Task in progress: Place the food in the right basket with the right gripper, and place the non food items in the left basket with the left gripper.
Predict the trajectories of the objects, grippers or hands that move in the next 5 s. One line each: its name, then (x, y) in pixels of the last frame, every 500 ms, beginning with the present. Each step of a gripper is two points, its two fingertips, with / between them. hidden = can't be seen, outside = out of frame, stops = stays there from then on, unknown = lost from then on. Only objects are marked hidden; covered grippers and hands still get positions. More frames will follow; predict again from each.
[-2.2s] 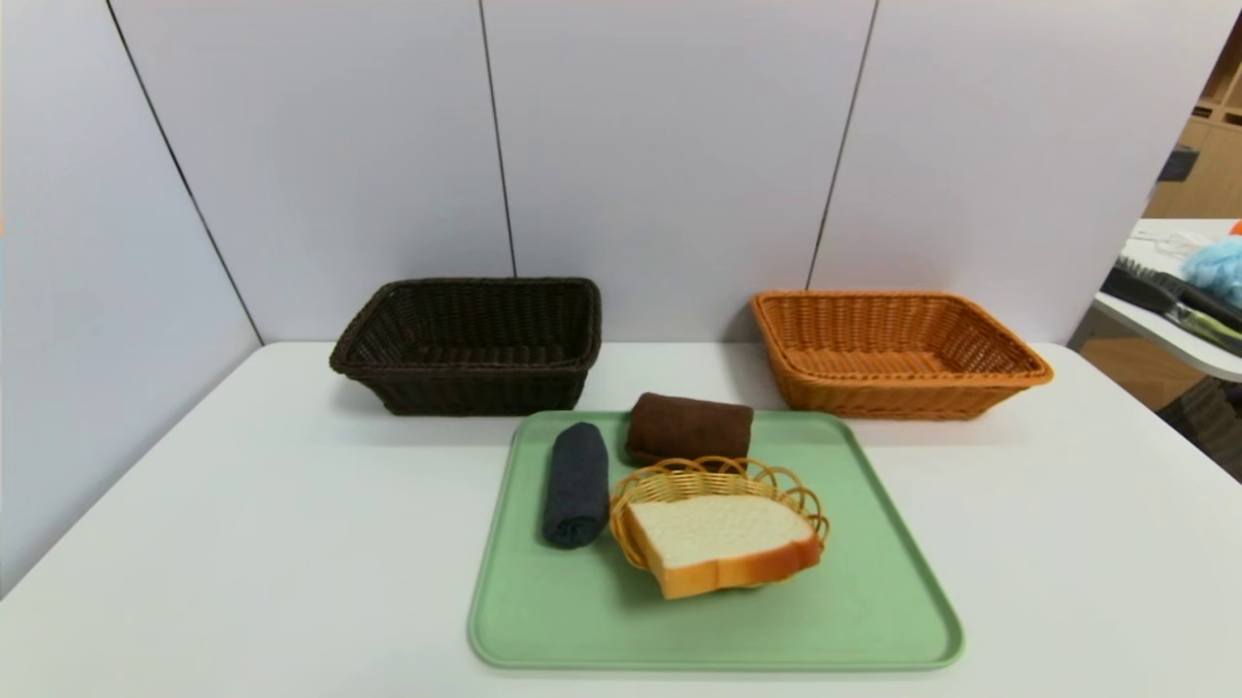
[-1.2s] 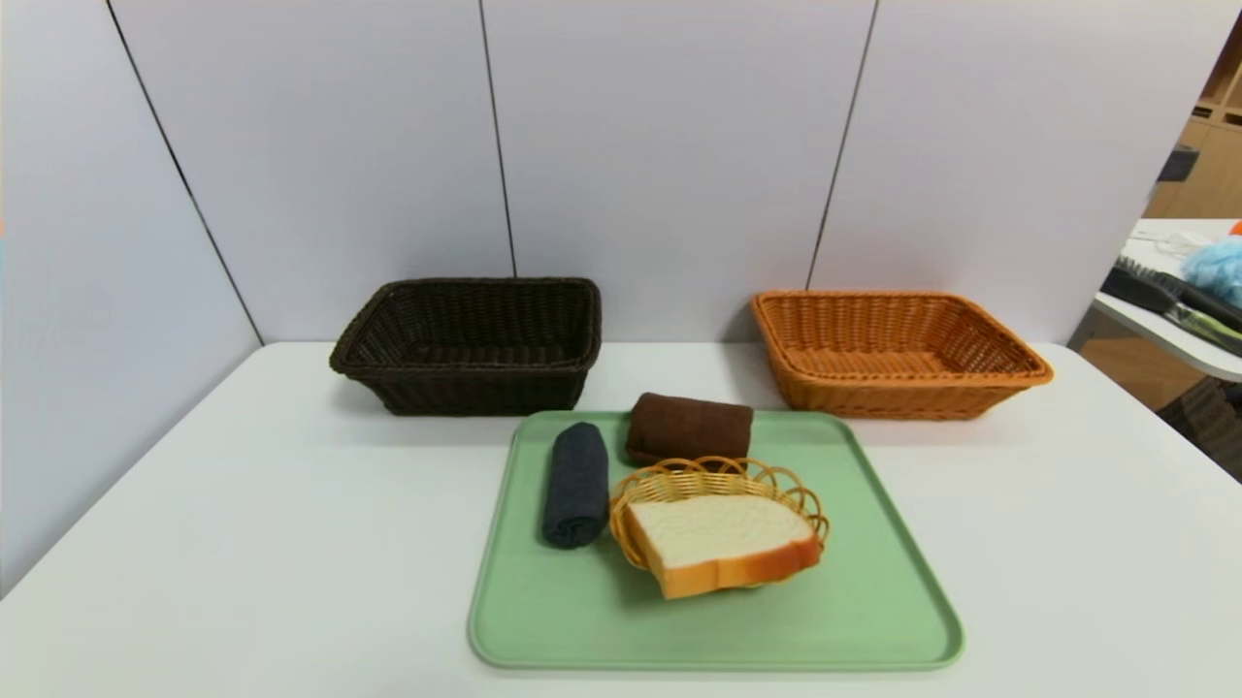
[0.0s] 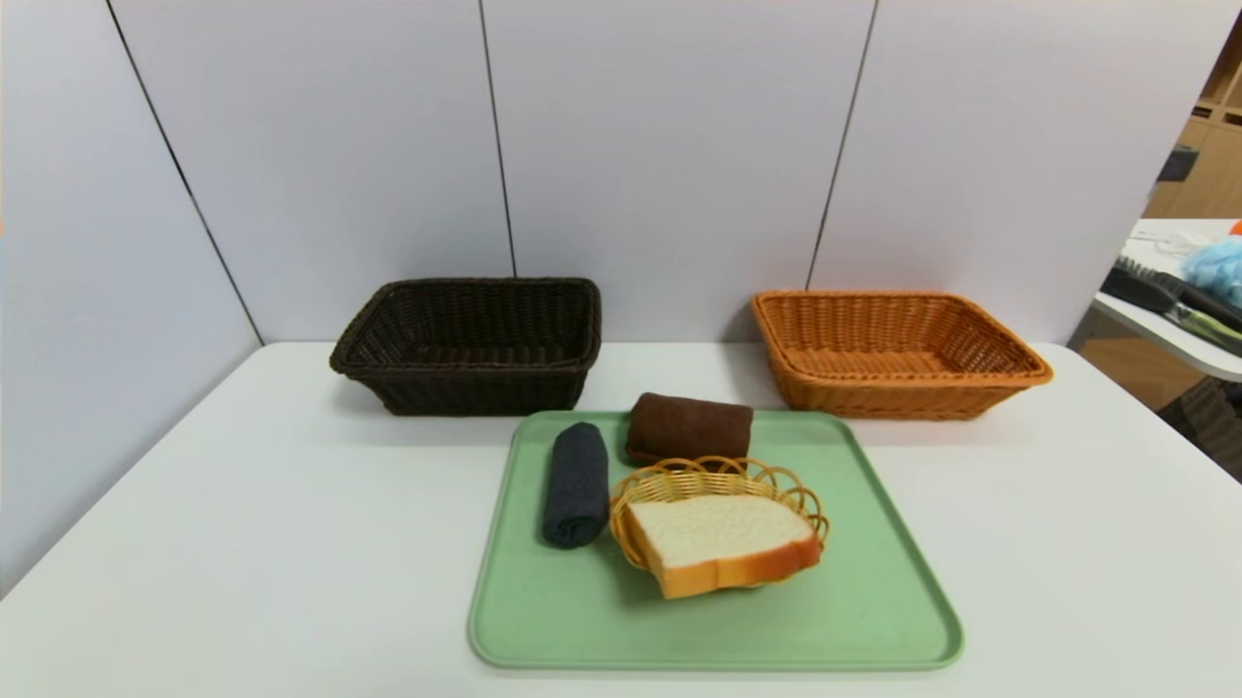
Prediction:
robot's left gripper: outside outside/(91, 593) (77, 438)/(197, 468) (209, 422)/(304, 470) (318, 422)/(400, 503) (355, 447)/(430, 545) (374, 436)/(449, 529) (383, 439)/(458, 530) stops
robot's right gripper: outside outside (1194, 544)/outside (1147, 553)/outside (1105, 594)/(1181, 506) (1007, 637)/(1043, 494) (913, 643)/(934, 491) (801, 590)/(829, 454) (746, 587)/(776, 459) (728, 587)/(757, 465) (732, 565)/(750, 489)

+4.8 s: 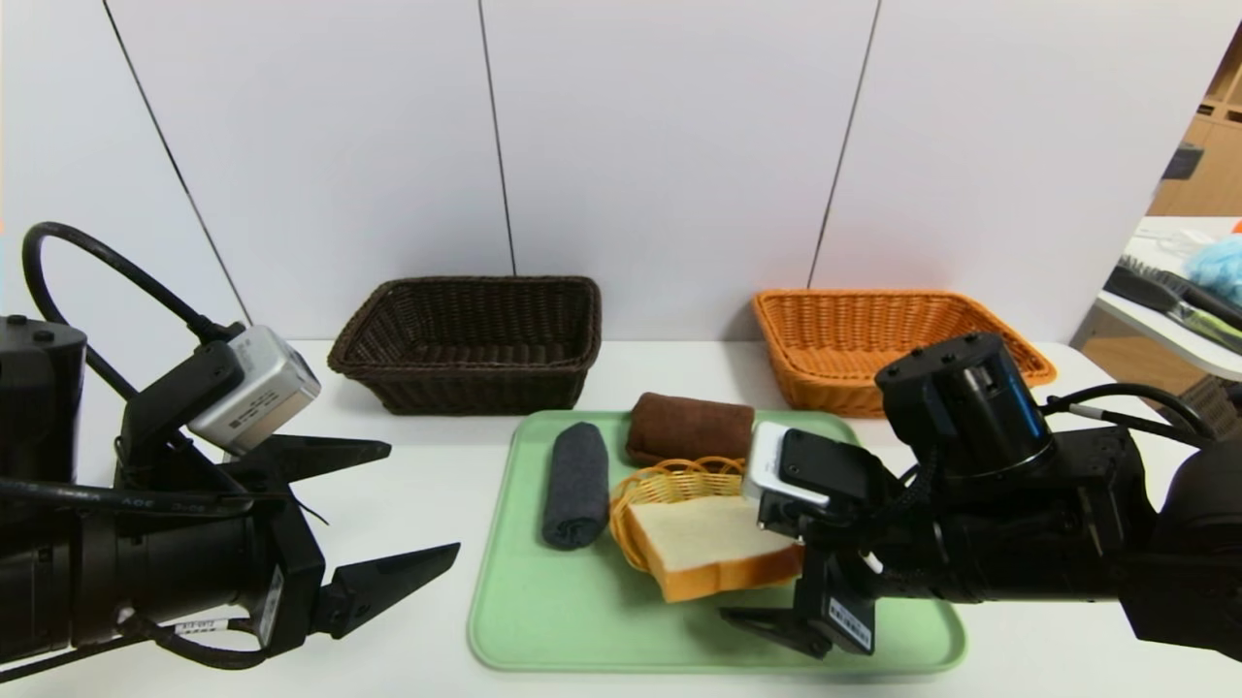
slice of bread: (720, 543) (718, 533) (716, 523) (712, 521) (709, 521) (713, 533) (718, 544) (720, 552) (715, 531) (708, 515) (773, 430)
robot's right gripper: (727, 582)/(753, 471) (738, 538)/(745, 513) (737, 528)/(741, 511) (736, 525)/(740, 507) (739, 529)/(743, 510) (741, 528)/(747, 501) (732, 566)/(753, 478) (726, 576)/(753, 465) (735, 537)/(744, 499) (736, 516)/(738, 506) (780, 417)/(785, 409)

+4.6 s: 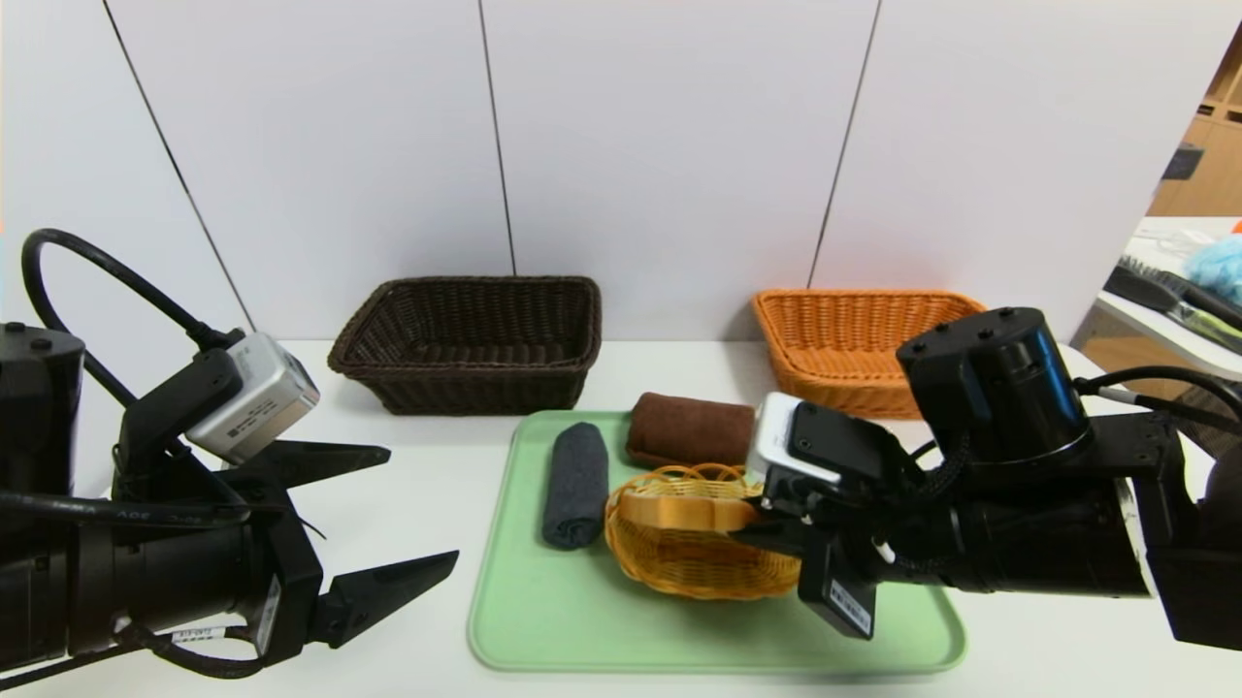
slice of bread: (706, 512) (789, 409) (868, 321) (906, 298) (888, 323) (879, 325) (876, 328) (875, 333) (873, 339) (869, 351) (866, 363)
robot's left gripper: (384, 445)/(458, 537) (385, 435)/(460, 526) (386, 433)/(461, 523) (390, 431)/(466, 520) (396, 440)/(470, 527) (407, 444)/(481, 528) (410, 451)/(484, 533) (411, 450)/(484, 532) (411, 449)/(485, 531) (413, 438)/(487, 519) (413, 439)/(487, 520)
robot's right gripper: (738, 500)/(740, 491) (802, 390)/(807, 382) (917, 293)/(923, 287) (945, 273)/(950, 267) (918, 310)/(922, 304) (907, 310)/(910, 304) (899, 303)/(902, 298) (897, 321)/(900, 315) (895, 316)/(901, 307) (885, 327)/(912, 284) (899, 292)/(946, 235)

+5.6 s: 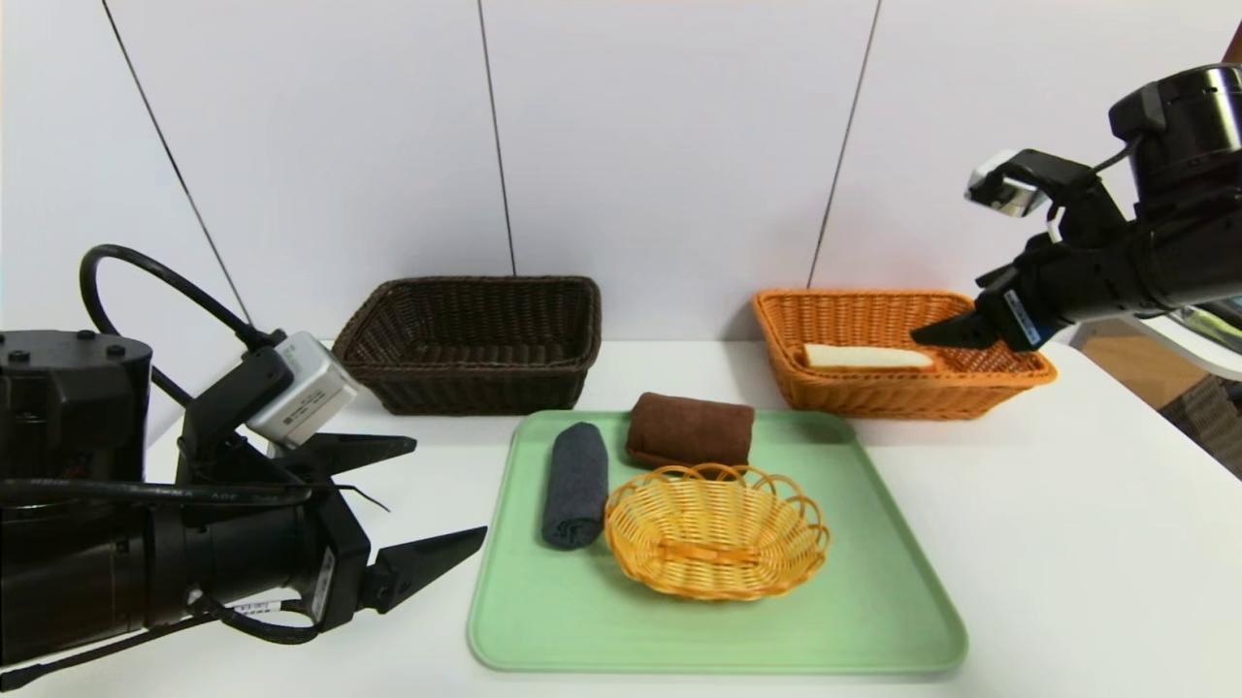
robot's left gripper: (410, 436)/(486, 516) (412, 421)/(490, 495) (420, 409)/(500, 476) (485, 385)/(579, 430) (508, 396)/(607, 424) (508, 415)/(608, 438) (516, 429)/(619, 441) (528, 446)/(629, 454) (542, 453)/(639, 460) (546, 457)/(637, 464) (581, 462)/(599, 464)
robot's right gripper: (932, 316)/(1000, 263) (984, 394)/(1063, 344) (994, 493)/(1069, 431) (962, 560)/(1024, 478) (928, 539)/(991, 465) (920, 548)/(983, 475) (921, 561)/(983, 488) stops

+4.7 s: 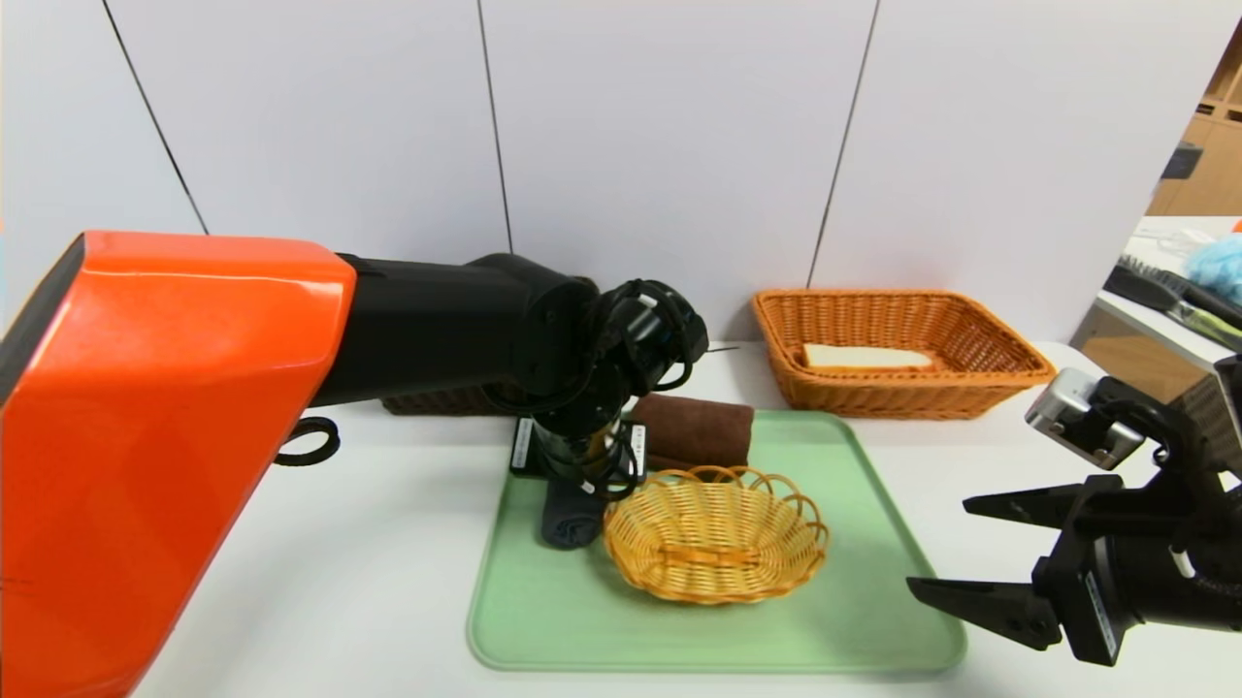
rolled dark gray towel: (576, 485) (575, 484) (561, 452) (531, 369) (491, 304) (478, 277) (469, 295) (462, 312) (461, 321) (460, 330) (467, 350)
robot's left gripper: (561, 458)/(620, 463) (586, 462)/(592, 463) (567, 422)/(574, 423) (539, 331)/(546, 331) (493, 277)/(499, 279) (480, 248)/(485, 252) (476, 261)/(479, 266) (457, 297)/(459, 302) (455, 302)/(457, 307) (452, 296)/(461, 315) (443, 274)/(468, 321)

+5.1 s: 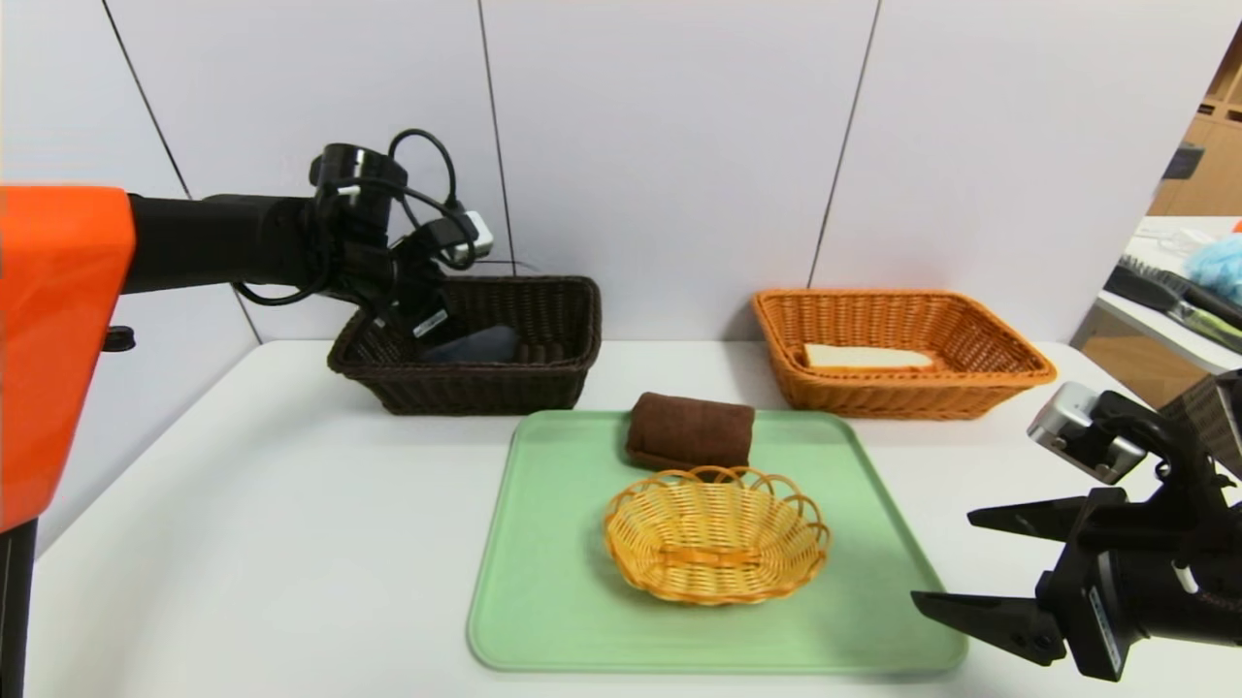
robot's left gripper: (441, 268)/(470, 316) (491, 243)/(548, 285) (590, 279)/(665, 314) (637, 309)/(704, 367) (656, 332)/(703, 409) (660, 355)/(701, 431) (660, 369)/(700, 444) (663, 374)/(702, 449) (664, 382)/(703, 455) (665, 380)/(705, 453) (674, 395)/(695, 436)
robot's right gripper: (924, 575)/(985, 498) (925, 577)/(986, 500) (928, 579)/(990, 502) (936, 588)/(998, 510) (942, 604)/(1004, 524) (950, 617)/(1012, 536) stops

